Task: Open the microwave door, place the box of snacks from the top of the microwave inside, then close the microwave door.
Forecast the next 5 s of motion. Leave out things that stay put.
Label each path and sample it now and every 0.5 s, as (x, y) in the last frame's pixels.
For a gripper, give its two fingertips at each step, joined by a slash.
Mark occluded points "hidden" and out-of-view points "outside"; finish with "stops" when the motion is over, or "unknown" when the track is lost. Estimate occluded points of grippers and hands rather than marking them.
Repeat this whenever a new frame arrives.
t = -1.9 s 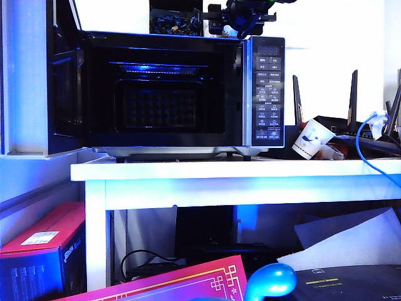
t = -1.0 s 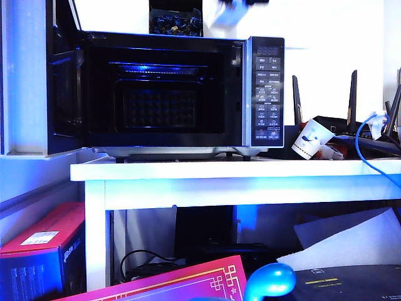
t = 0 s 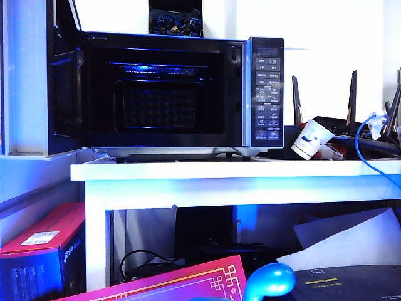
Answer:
white snack box: hidden (167, 1) (168, 15) (165, 45) (160, 81) (162, 102) (167, 108) (166, 113) (164, 117) (165, 121) (165, 123)
robot's right gripper: outside outside outside (166, 20)/(179, 26) (164, 67)/(177, 70) (166, 95)/(179, 96) (170, 100)/(184, 101) (171, 114)/(185, 114) (163, 109)/(177, 110) (162, 108)/(180, 109) (155, 103)/(184, 105)

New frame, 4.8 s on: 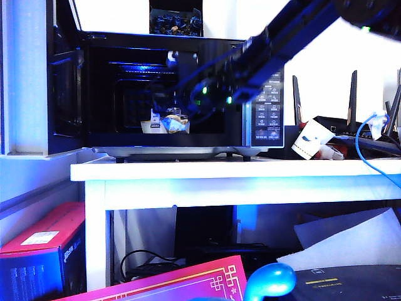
black microwave door: (44, 78) (44, 78) (44, 78) (44, 78) (44, 78) (44, 78) (44, 78) (57, 78) (111, 78) (148, 78) (161, 81)
robot's left gripper: outside outside outside outside outside outside outside (46, 9)/(46, 9) (81, 17)/(81, 17) (135, 20)/(135, 20) (190, 35)/(190, 35)
robot's right gripper: (155, 105)/(182, 106) (161, 93)/(191, 96) (180, 115)/(186, 116) (172, 127)/(178, 127) (166, 123)/(172, 123) (178, 73)/(184, 74) outside outside stops

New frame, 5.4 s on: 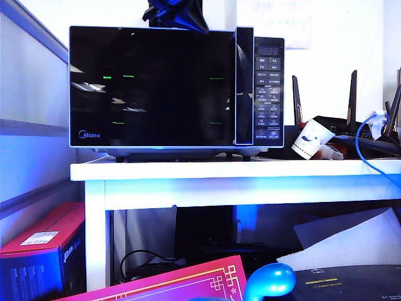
robot's left gripper: (211, 35)/(211, 35) (215, 47)/(215, 47) (206, 54)/(206, 54) outside outside outside outside outside outside outside outside
robot's right gripper: outside outside outside outside outside outside outside (382, 95)/(390, 97) outside stops

